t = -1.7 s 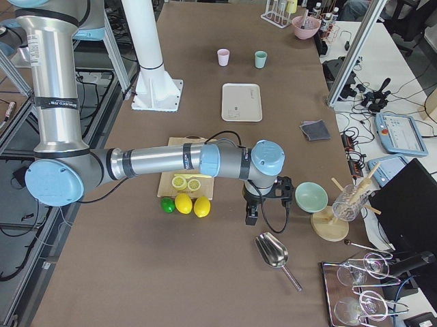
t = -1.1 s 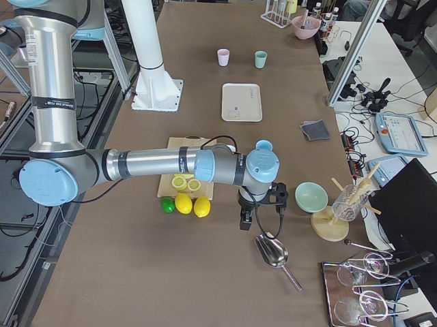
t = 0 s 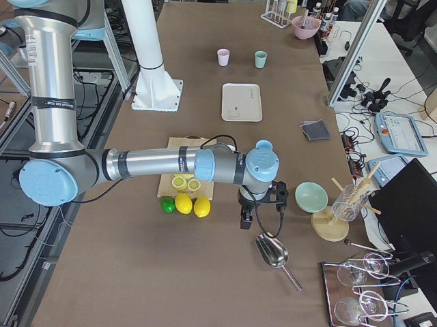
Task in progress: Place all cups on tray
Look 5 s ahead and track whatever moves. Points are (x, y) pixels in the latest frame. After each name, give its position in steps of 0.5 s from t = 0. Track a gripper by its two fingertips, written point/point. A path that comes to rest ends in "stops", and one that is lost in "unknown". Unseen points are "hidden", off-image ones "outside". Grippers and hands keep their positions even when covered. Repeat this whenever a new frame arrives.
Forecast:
robot's left gripper: outside outside outside outside outside outside outside outside/(254, 4) (256, 20)/(253, 25) (241, 41)/(241, 46) (230, 48)/(229, 53)
robot's right gripper: (245, 199)/(243, 223) (245, 199)/(244, 223) (246, 199)/(245, 223) (246, 198)/(245, 222) (246, 199)/(245, 223) (246, 199)/(244, 223) (246, 195)/(245, 219) (254, 181)/(256, 205) (253, 180)/(254, 204) (249, 178)/(249, 201) (250, 166)/(249, 187)

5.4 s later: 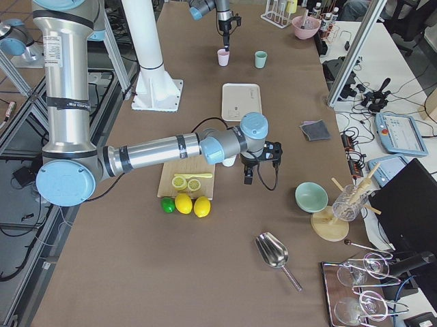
pink cup: (223, 57) (223, 57) (223, 57) (223, 57) (223, 57) (223, 57) (223, 57) (227, 61) (231, 65) (236, 68) hidden
cream white cup: (228, 156) (228, 156) (228, 156) (228, 156) (228, 156) (228, 156) (228, 156) (235, 144) (242, 131) (250, 119) (247, 111)
robot's left gripper: (227, 45)/(226, 50) (225, 42)/(224, 47) (225, 41)/(223, 46) (225, 41)/(223, 46) (223, 44)/(221, 50) (223, 48)/(222, 53) (223, 52)/(222, 54) (223, 54)/(223, 54) (228, 56)/(228, 56) (235, 64)/(235, 64) (236, 75)/(236, 75)
robot's right gripper: (249, 159)/(247, 179) (242, 151)/(243, 169) (233, 147)/(236, 163) (230, 152)/(233, 168) (229, 154)/(232, 170) (230, 155)/(232, 170) (231, 158)/(233, 165) (235, 155)/(235, 156) (244, 140)/(244, 141) (253, 122)/(254, 123) (251, 110)/(251, 111)

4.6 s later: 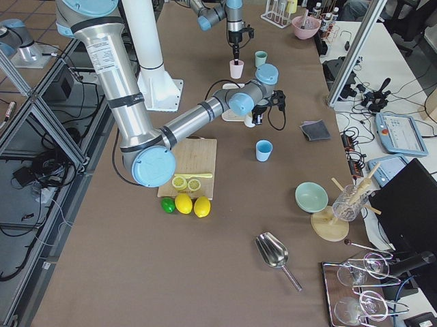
pink cup: (236, 69) hidden hidden hidden hidden hidden hidden hidden hidden hidden (231, 85)
cream white cup: (251, 117) (246, 110) (242, 104) (238, 104) (236, 106) stops
robot's left gripper: (236, 66)/(236, 66) (235, 75)/(235, 75) (231, 80)/(231, 80) (236, 72)/(235, 76) (256, 42)/(254, 49) (266, 35)/(263, 42) (266, 39)/(263, 46) (262, 47)/(260, 54) (261, 54)/(259, 58) (261, 55)/(261, 55) (261, 54)/(261, 54)
robot's right gripper: (254, 120)/(254, 121) (251, 109)/(251, 110) (243, 106)/(243, 106) (239, 106)/(239, 107) (238, 111)/(238, 111) (240, 104)/(240, 109) (246, 90)/(246, 104) (255, 92)/(255, 107) (264, 107)/(264, 123) (265, 137)/(268, 154) (266, 151)/(270, 168)

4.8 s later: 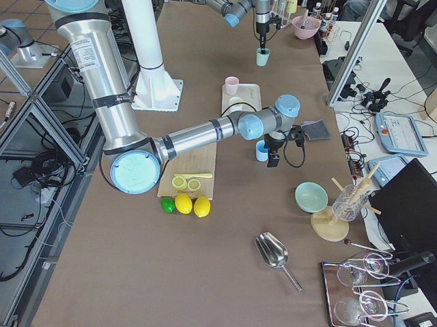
green cup: (263, 57) (259, 61) (256, 66) (253, 71) (250, 78) (247, 84) hidden hidden hidden (247, 84) (247, 84)
blue cup: (264, 151) (264, 151) (264, 151) (264, 144) (265, 132) (266, 120) (259, 109) (255, 103) (255, 105) (255, 107) hidden
robot's left gripper: (262, 53)/(262, 53) (258, 58)/(258, 58) (257, 60)/(257, 60) (248, 70)/(248, 70) (245, 77)/(245, 77) (248, 81)/(247, 83) (255, 68)/(254, 75) (263, 51)/(261, 58) (266, 42)/(263, 49) (267, 37)/(265, 43) (270, 22)/(267, 29)
robot's right gripper: (266, 148)/(269, 165) (267, 148)/(270, 165) (263, 149)/(266, 164) (262, 151)/(263, 156) (266, 141)/(266, 141) (268, 125)/(268, 125) (260, 109)/(260, 109) (255, 106)/(255, 106) (254, 107)/(254, 109) (263, 93)/(263, 106) (275, 112)/(274, 128)

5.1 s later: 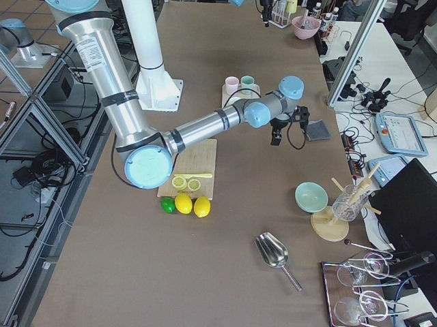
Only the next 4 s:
robot's left gripper: (269, 20)/(266, 27) (265, 15)/(263, 22) (264, 8)/(262, 15) (258, 6)/(255, 13) outside/(249, 4) outside stops
robot's right gripper: (273, 124)/(273, 142) (261, 181)/(262, 202) (266, 194)/(267, 217) (261, 203)/(260, 227) (251, 212)/(251, 237) (250, 213)/(249, 238) (249, 215)/(248, 239) (253, 211)/(253, 235) (254, 210)/(253, 234)

